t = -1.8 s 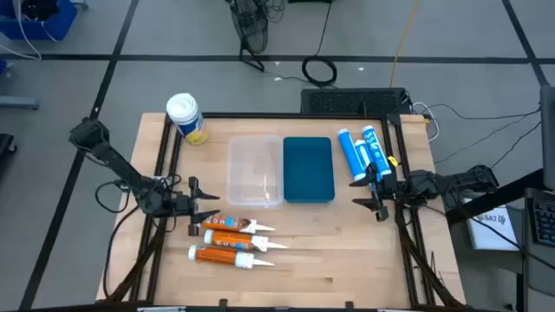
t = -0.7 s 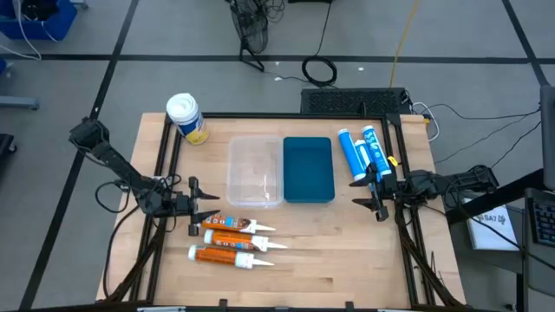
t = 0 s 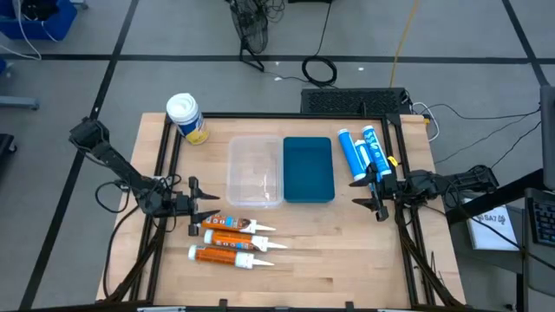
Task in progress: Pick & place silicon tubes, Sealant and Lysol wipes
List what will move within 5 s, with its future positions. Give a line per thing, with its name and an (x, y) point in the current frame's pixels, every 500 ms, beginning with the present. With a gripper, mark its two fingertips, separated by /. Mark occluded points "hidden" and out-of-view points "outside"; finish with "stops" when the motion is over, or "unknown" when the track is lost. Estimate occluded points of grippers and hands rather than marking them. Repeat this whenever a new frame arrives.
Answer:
robot's right gripper: (351, 200)/(348, 187) (351, 200)/(348, 187) (351, 200)/(348, 187) (351, 200)/(348, 187) (351, 200)/(348, 187) (351, 200)/(348, 187) (351, 200)/(348, 187) (353, 198)/(350, 185) (359, 191)/(355, 179) (353, 160)/(360, 150) (345, 164)/(354, 155)

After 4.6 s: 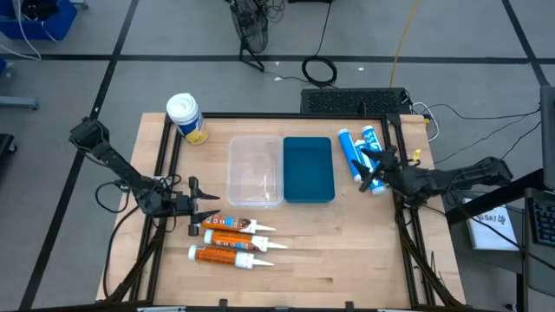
blue silicone tube: (351, 155) (349, 155) (347, 154) (343, 153) (340, 156) (337, 162) (328, 164) (319, 169) (307, 184) (307, 166) (314, 159)
teal plastic bin: (309, 170) (309, 170) (309, 170) (309, 170) (305, 174) (305, 175) (301, 181) (298, 185) (297, 185) (298, 185) (305, 184)
robot's right gripper: (351, 158)/(360, 148) (347, 167)/(356, 159) (347, 164)/(356, 157) (344, 167)/(353, 160) (346, 178)/(354, 169) (348, 181)/(354, 173) (345, 173)/(352, 166) (315, 188)/(317, 178) (300, 195)/(301, 183) (302, 172)/(308, 163) (309, 163)/(317, 156)

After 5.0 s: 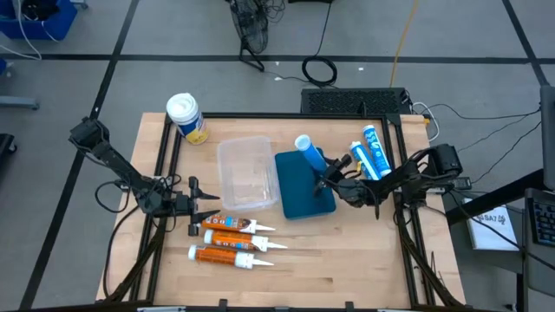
blue silicone tube: (314, 159) (312, 177) (311, 195) (310, 200) (295, 200) (278, 200) (275, 198) (259, 195) (227, 183) (231, 185) (244, 183)
robot's left gripper: (221, 200)/(221, 212) (221, 200)/(221, 212) (221, 200)/(221, 212) (220, 194)/(221, 206) (224, 184)/(225, 194) (264, 190)/(265, 212) (283, 182)/(285, 206) (263, 182)/(265, 198) (232, 165)/(239, 176) (237, 169)/(245, 177) (236, 167)/(249, 183)
robot's right gripper: (309, 163)/(317, 156) (315, 161)/(324, 155) (301, 210)/(300, 196) (302, 211)/(300, 197) (289, 209)/(287, 195) (271, 210)/(270, 196) (270, 211)/(270, 197) (271, 215)/(270, 196) (274, 223)/(272, 197) stops

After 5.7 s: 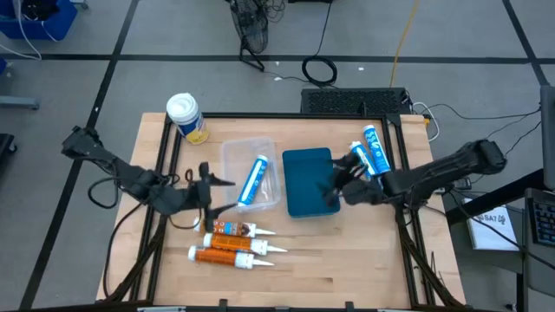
blue silicone tube: (369, 167) (369, 167) (369, 167) (363, 171) (357, 172) stops
robot's left gripper: (239, 185)/(240, 204) (242, 199)/(238, 218) stops
robot's right gripper: (317, 178)/(329, 159) (349, 146)/(366, 137) (356, 168)/(370, 160) (356, 184)/(369, 177) (355, 180)/(369, 176) (355, 180)/(370, 176) (355, 179)/(369, 175) stops

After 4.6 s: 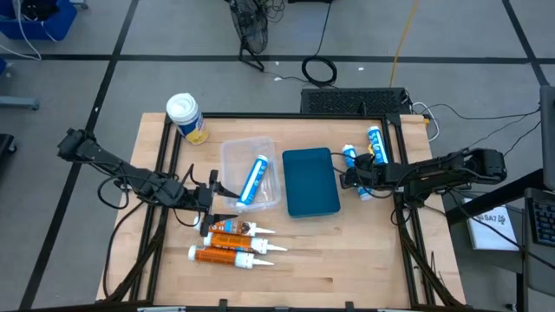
blue silicone tube: (357, 172) (357, 172) (357, 172) (356, 172) (356, 172) (356, 172) (353, 174) (350, 171) (341, 166) (323, 167) (312, 167)
robot's right gripper: (354, 177)/(364, 175) (354, 177)/(364, 175) (353, 178)/(364, 174) (353, 178)/(364, 174) (355, 181)/(365, 177) (354, 180)/(364, 176) (344, 174)/(353, 169) (340, 171)/(348, 165) (331, 165)/(339, 160) (314, 170)/(317, 161) (301, 172)/(305, 162)

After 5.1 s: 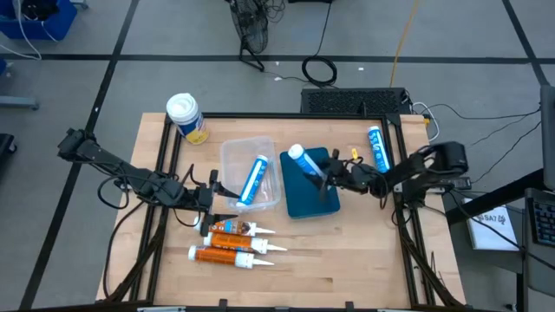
blue silicone tube: (310, 167) (314, 162) (318, 157) (318, 148) (319, 138) (323, 132) (303, 162) (297, 189) (293, 189) (290, 189) (288, 188)
teal plastic bin: (310, 183) (312, 182) (314, 182) (317, 182) (319, 180) stops
robot's left gripper: (242, 198)/(240, 216) (242, 198)/(240, 216) (242, 198)/(240, 216) (242, 198)/(240, 216) (242, 198)/(240, 216) (242, 198)/(240, 216) (242, 198)/(240, 216) (244, 194)/(242, 212) (269, 181)/(271, 199) (284, 179)/(286, 202) (287, 173)/(288, 194)
robot's right gripper: (301, 170)/(305, 160) (303, 163)/(309, 154) (310, 155)/(318, 148) (306, 146)/(314, 139) (310, 134)/(318, 128) (314, 129)/(324, 124) (294, 166)/(297, 154) (290, 195)/(290, 181) (288, 197)/(288, 183) (288, 197)/(288, 183) (284, 198)/(284, 184)

